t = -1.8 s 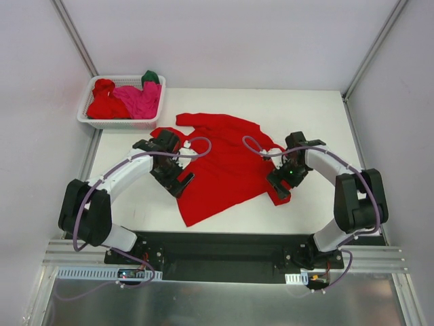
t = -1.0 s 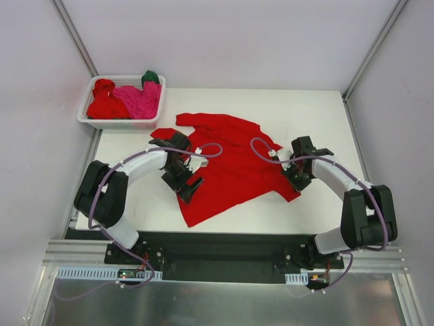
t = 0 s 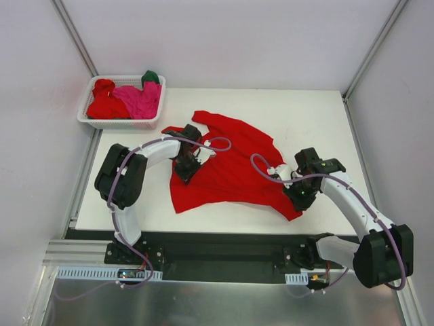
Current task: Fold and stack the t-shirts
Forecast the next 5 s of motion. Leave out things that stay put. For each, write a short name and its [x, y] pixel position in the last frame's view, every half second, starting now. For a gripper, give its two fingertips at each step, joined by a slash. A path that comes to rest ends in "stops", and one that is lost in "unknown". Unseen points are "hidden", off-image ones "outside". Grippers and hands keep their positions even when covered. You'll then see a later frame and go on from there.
red t-shirt: [229, 165] [233, 164] [235, 168] [235, 168] [234, 168] [229, 166] [227, 167] [227, 167] [227, 166] [229, 162] [234, 159]
robot's left gripper: [185, 183]/[186, 183] [183, 157]/[184, 158] [177, 165]/[177, 166] [195, 174]/[200, 184] [192, 180]/[192, 181] [176, 169]/[177, 170] [182, 168]/[192, 184] [181, 165]/[192, 180] [178, 164]/[190, 178] [177, 167]/[190, 181] [176, 169]/[189, 182]
robot's right gripper: [297, 210]/[297, 210] [294, 219]/[297, 213] [286, 204]/[298, 185] [283, 204]/[294, 186] [288, 207]/[300, 188] [289, 209]/[302, 190] [271, 204]/[280, 185] [268, 192]/[278, 176] [264, 165]/[276, 152] [262, 152]/[275, 141] [270, 153]/[270, 153]

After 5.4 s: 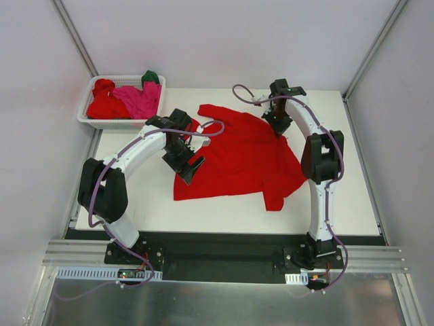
robot's right gripper: [278, 136]/[278, 136] [278, 135]/[280, 133] [281, 154]/[298, 140] [270, 186]/[286, 171] [262, 187]/[276, 174] [269, 180]/[275, 174] [269, 185]/[275, 179] [273, 182]/[273, 182] [291, 193]/[291, 193] [309, 205]/[309, 205] [312, 221]/[324, 199]

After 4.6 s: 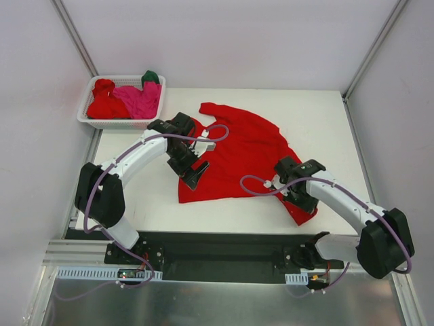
robot's left gripper: [183, 175]/[195, 188] [182, 176]/[195, 190] [176, 180]/[190, 194] [176, 179]/[189, 193] [176, 180]/[189, 194] [176, 179]/[190, 193] [176, 180]/[189, 194] [177, 178]/[191, 192] stops
robot's right gripper: [312, 211]/[314, 208] [305, 213]/[319, 192] [292, 216]/[304, 197] [291, 211]/[303, 192] [294, 209]/[306, 189] [302, 210]/[312, 189] [306, 211]/[307, 187] [310, 227]/[296, 206] [297, 216]/[282, 198] [303, 221]/[288, 203] [307, 229]/[291, 212]

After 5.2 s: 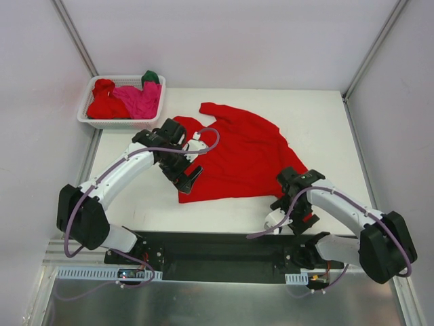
robot's right gripper: [306, 224]/[290, 208] [303, 225]/[291, 212] [298, 221]/[291, 213] [302, 223]/[294, 215] [300, 220]/[296, 216] [300, 219]/[295, 214] [301, 217]/[296, 211] [302, 216]/[296, 210] [299, 216]/[293, 210] [298, 220]/[295, 216] [297, 215]/[297, 215]

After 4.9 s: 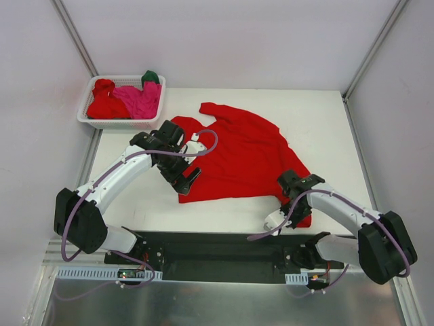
robot's left gripper: [174, 176]/[188, 193] [174, 176]/[188, 193] [174, 176]/[188, 193] [174, 176]/[188, 193] [174, 176]/[188, 193] [173, 181]/[187, 196] [171, 184]/[184, 199] [167, 184]/[176, 204] [175, 174]/[178, 198] [177, 185]/[178, 208] [184, 192]/[185, 214]
robot's right gripper: [296, 216]/[296, 216] [300, 216]/[300, 216] [302, 217]/[302, 217] [307, 216]/[307, 216] [313, 220]/[313, 220] [313, 219]/[313, 219] stops

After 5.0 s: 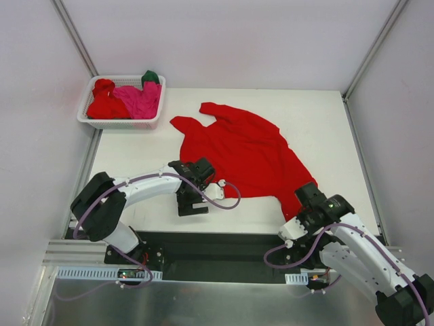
red t-shirt: [243, 160] [243, 160] [243, 160] [243, 160] [243, 161] [244, 159] [244, 155] [241, 149] [241, 142] [245, 140] [245, 134]
robot's left gripper: [184, 191]/[185, 214] [184, 192]/[186, 214] [183, 192]/[185, 213] [180, 192]/[183, 210] [180, 198]/[180, 200] [179, 195]/[179, 196] [182, 171]/[182, 172] [175, 159]/[175, 160] [168, 137]/[168, 138] [156, 115]/[157, 116] [159, 109]/[159, 110]
robot's right gripper: [314, 215]/[314, 215] [314, 215]/[314, 215] [314, 215]/[314, 215] [313, 215]/[313, 215] [313, 215]/[313, 215] [311, 213]/[311, 213] [309, 187]/[309, 187] [317, 172]/[317, 172] [327, 152]/[327, 152] [332, 130]/[332, 130] [337, 79]/[337, 79]

